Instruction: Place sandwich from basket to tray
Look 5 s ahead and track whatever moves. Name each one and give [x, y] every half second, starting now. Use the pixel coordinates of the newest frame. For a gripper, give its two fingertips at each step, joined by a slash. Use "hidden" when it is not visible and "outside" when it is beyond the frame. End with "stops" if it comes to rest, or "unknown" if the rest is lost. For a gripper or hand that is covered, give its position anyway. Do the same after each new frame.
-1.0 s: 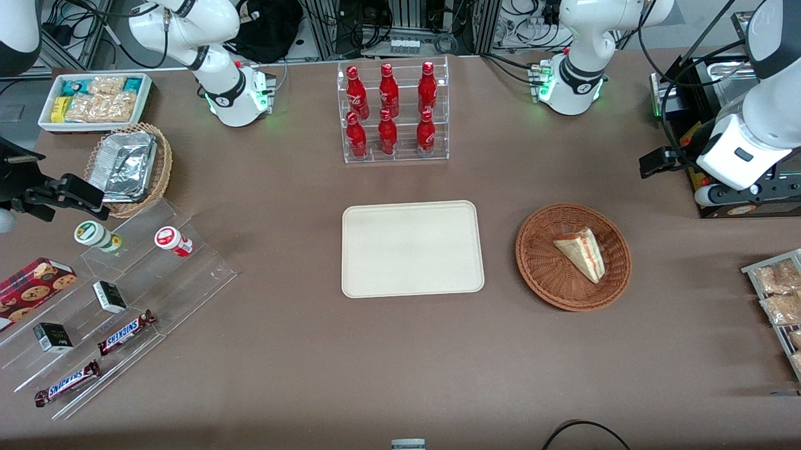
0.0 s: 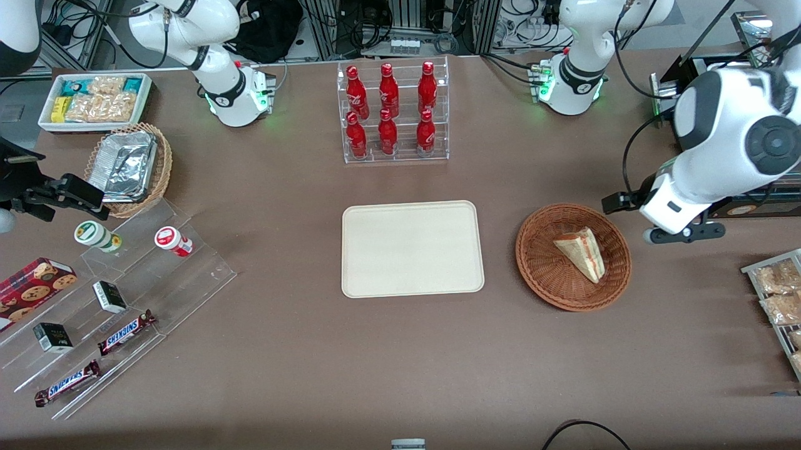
triangular sandwich: [582, 254] [582, 254] [582, 254] [582, 254] [582, 254] [572, 253] [556, 251] [539, 249] [507, 249] [464, 250] [422, 251]
right gripper: [650, 233]/[675, 236] [629, 238]/[652, 242] [608, 243]/[630, 248] [598, 247]/[620, 252] [594, 250]/[616, 256] [579, 251]/[600, 257] [556, 251]/[576, 255] [533, 251]/[551, 254] [498, 252]/[515, 254] [456, 253]/[473, 254] [413, 253]/[431, 254]

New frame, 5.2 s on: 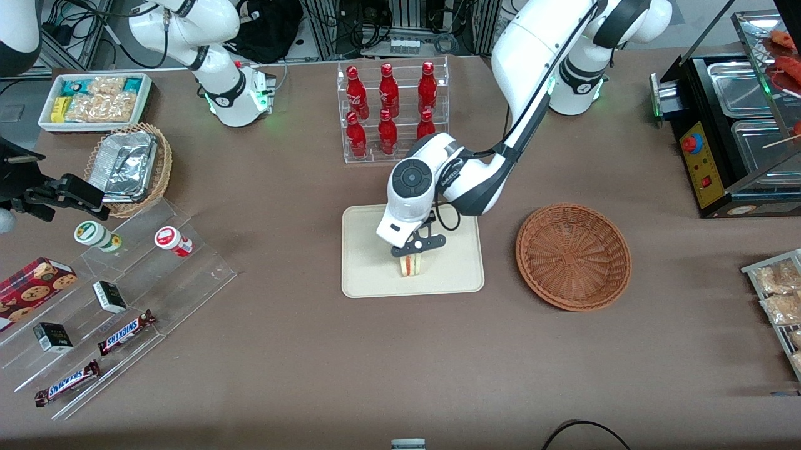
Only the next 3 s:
right gripper: [399, 254]/[417, 254] [398, 253]/[418, 253] [393, 245]/[419, 245] [434, 251]/[460, 253] [506, 268]/[532, 271] [571, 246]/[597, 249] [634, 218]/[660, 221]

